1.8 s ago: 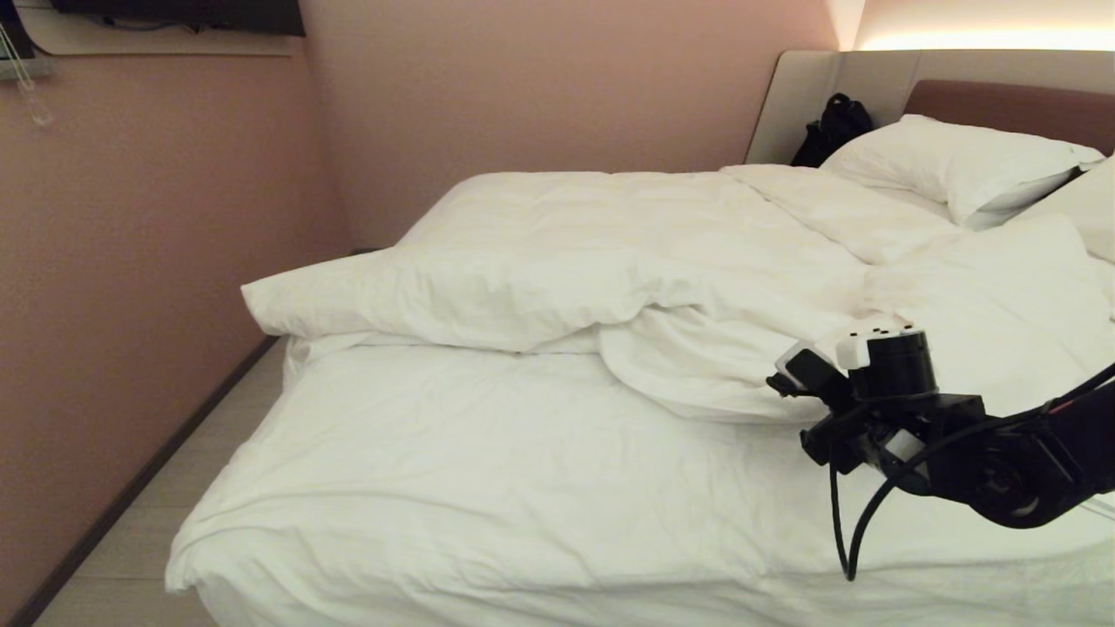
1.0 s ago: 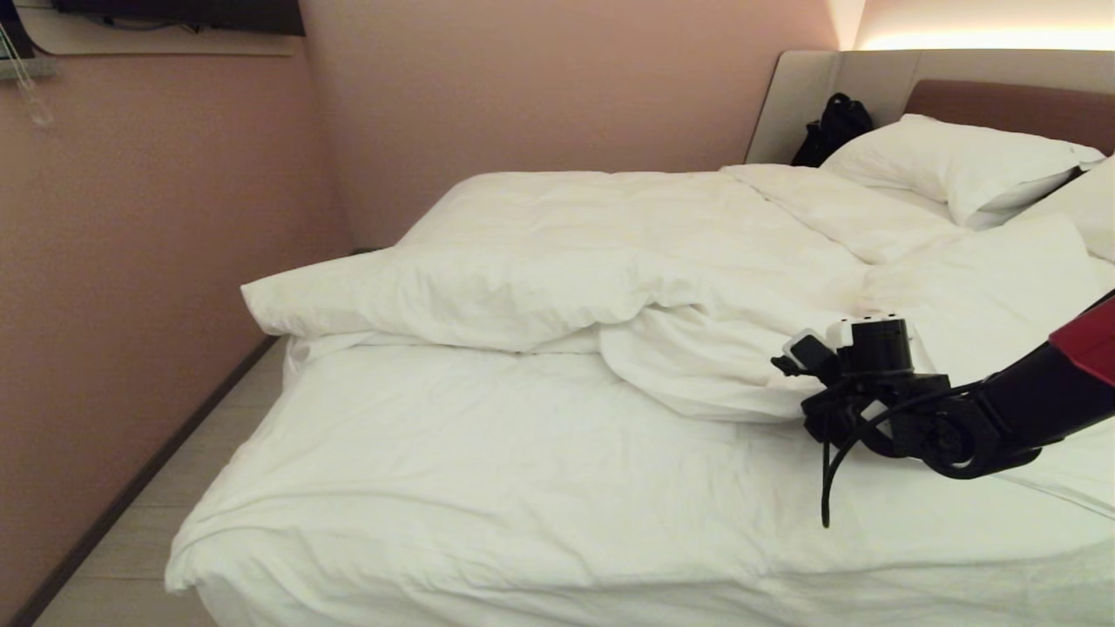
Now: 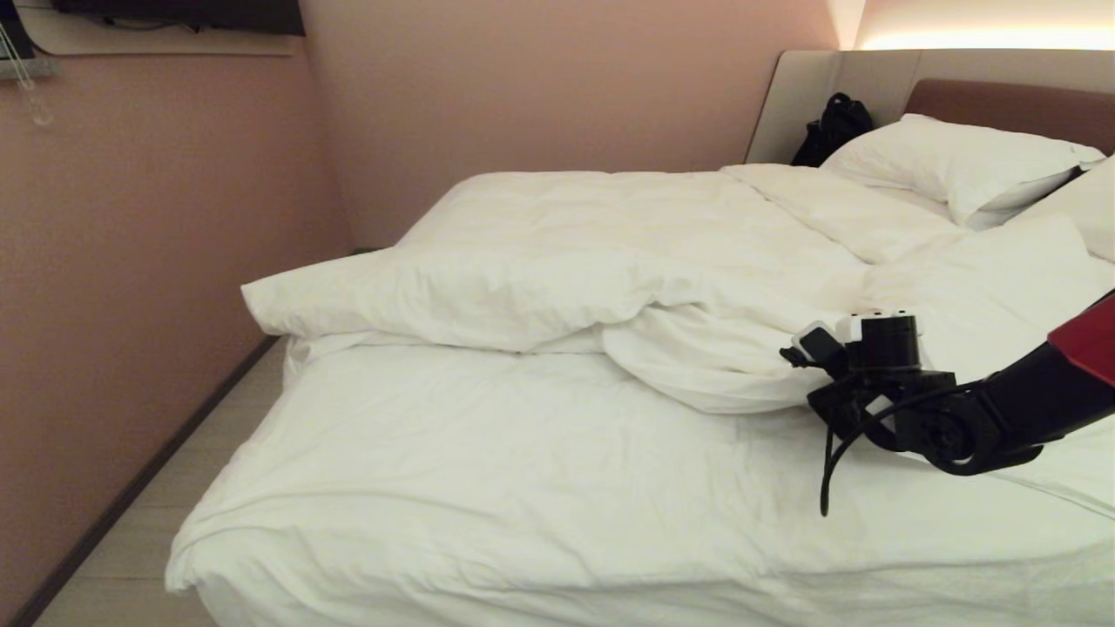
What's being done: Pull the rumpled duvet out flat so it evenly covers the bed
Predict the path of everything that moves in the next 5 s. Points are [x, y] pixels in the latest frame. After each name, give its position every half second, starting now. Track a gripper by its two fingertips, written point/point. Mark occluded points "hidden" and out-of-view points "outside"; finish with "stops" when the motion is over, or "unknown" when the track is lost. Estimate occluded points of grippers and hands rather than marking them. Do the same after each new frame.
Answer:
white duvet: [714, 289] [716, 291] [717, 297] [718, 302] [718, 304] [718, 311] stops
right gripper: [815, 399]/[824, 395] [846, 405]/[855, 401] [947, 412]/[956, 409] [1023, 423]/[1031, 419] [1047, 435]/[1053, 432] [1036, 445]/[1043, 442] [1020, 452]/[1033, 438] [992, 388]/[1048, 393] [977, 361]/[1080, 310] [940, 370]/[985, 354] [855, 362]/[890, 348]

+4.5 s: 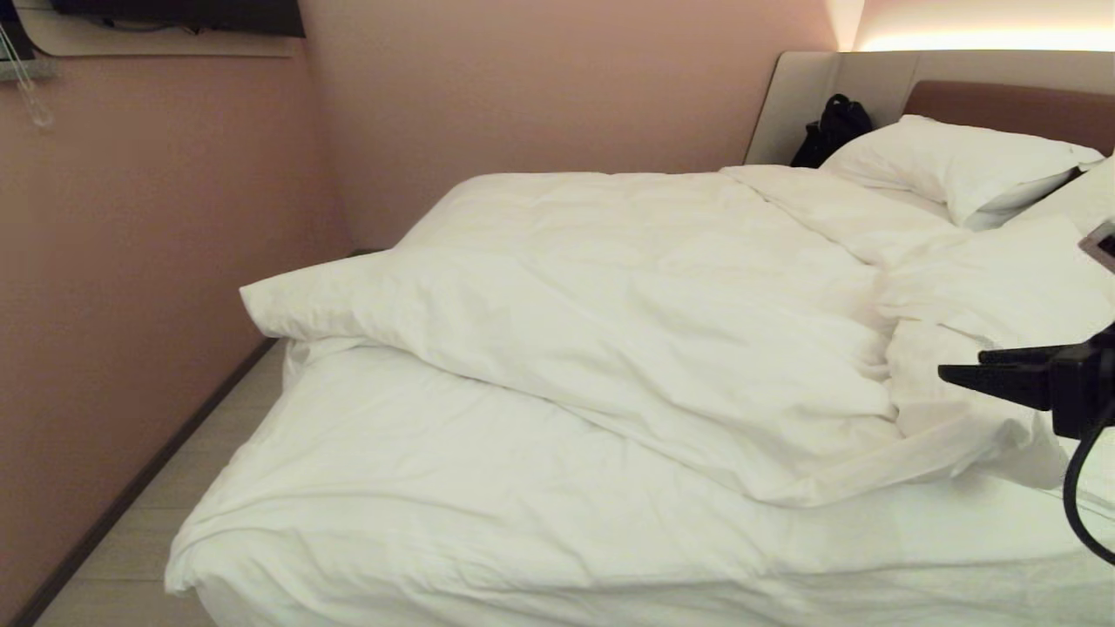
right gripper: [937, 371]/[979, 357] [849, 361]/[884, 347] [762, 351]/[789, 337] [677, 345]/[697, 331] [650, 386]/[661, 377] [623, 413]/[635, 402] [599, 434]/[620, 414] [584, 444]/[623, 404] [570, 454]/[626, 394] [571, 445]/[631, 385] [580, 429]/[638, 377]

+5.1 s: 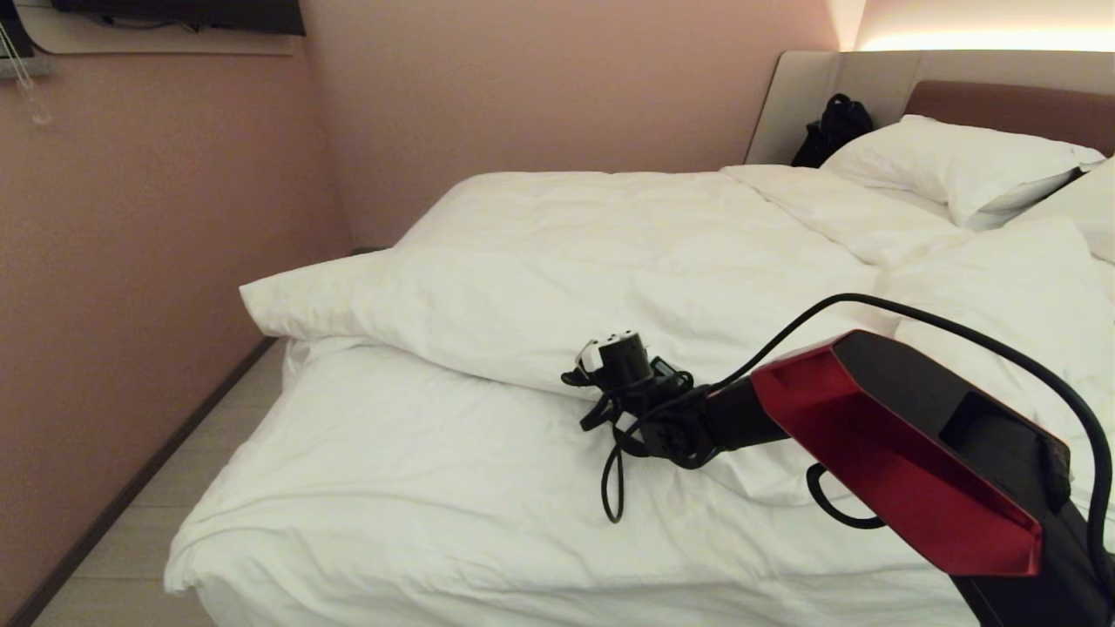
white duvet: [718, 315] [718, 314] [716, 312] [706, 316] [689, 325] [669, 343] [661, 357] [658, 370] [656, 377] stops
right gripper: [582, 425]/[639, 374] [580, 413]/[635, 367] [600, 377]/[637, 350] [667, 341]/[687, 329] [738, 337]/[747, 334] [761, 414]/[770, 411] [754, 489]/[770, 483] [748, 553]/[790, 536] [743, 576]/[794, 537] [739, 577]/[789, 512] [734, 518]/[767, 468]

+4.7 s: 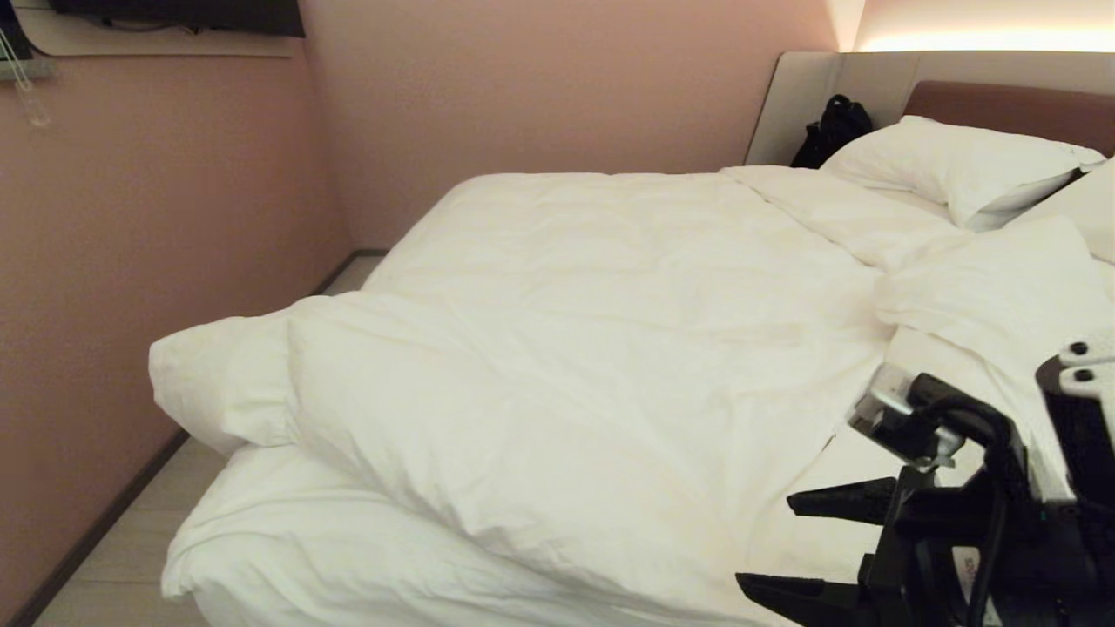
right gripper: [737, 578]/[788, 500] [732, 464]/[748, 440] [695, 413]/[703, 409] [664, 413]/[673, 409] [664, 435]/[674, 430] [643, 437]/[687, 432] [620, 453]/[693, 451] [592, 481]/[682, 480] [575, 488]/[662, 493] [588, 493]/[635, 495] [608, 495]/[618, 495]

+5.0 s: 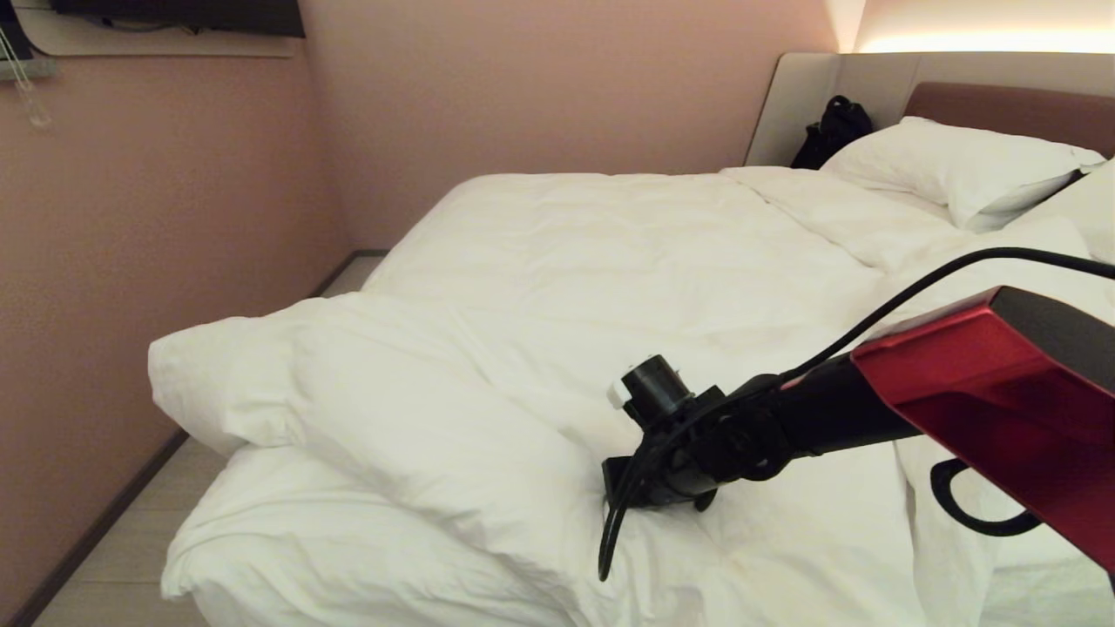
white duvet: [655, 388] [647, 390] [642, 392] [638, 394] stops
right gripper: [608, 495]/[618, 495] [649, 499]/[658, 496] [667, 513]/[685, 504] [673, 533]/[707, 515] [680, 553]/[729, 526] [729, 515]/[785, 500] [897, 476]/[908, 475] [1030, 477]/[1040, 488] outside outside outside

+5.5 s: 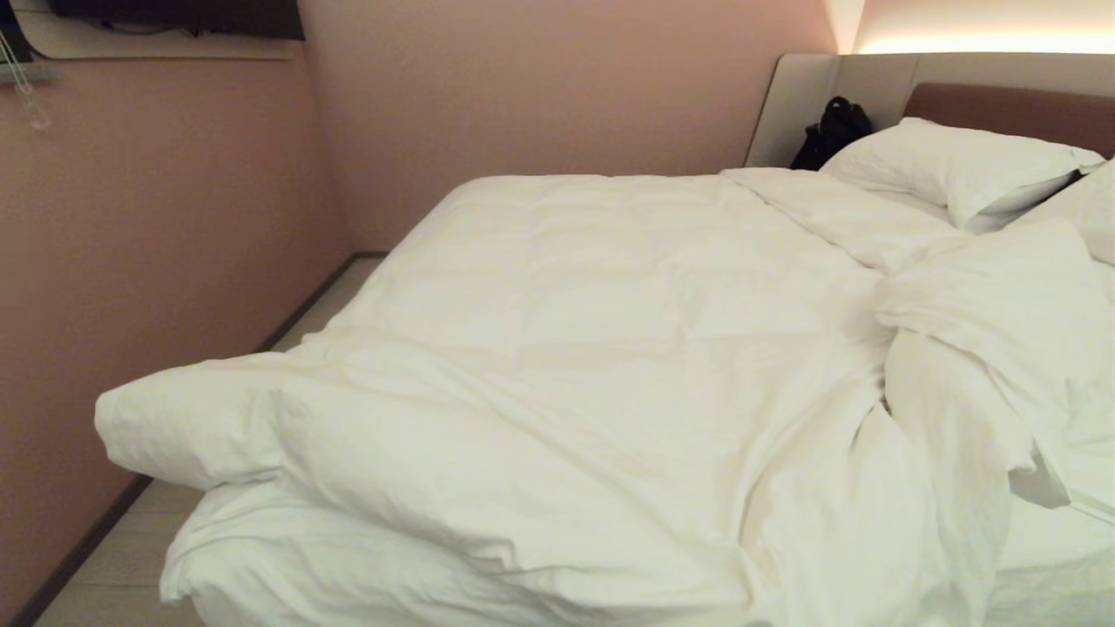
left gripper: outside outside outside outside outside outside [179, 408]/[181, 415] [219, 329]/[217, 337] [216, 349]/[213, 357] [204, 374]/[200, 383] [162, 383]/[160, 392]

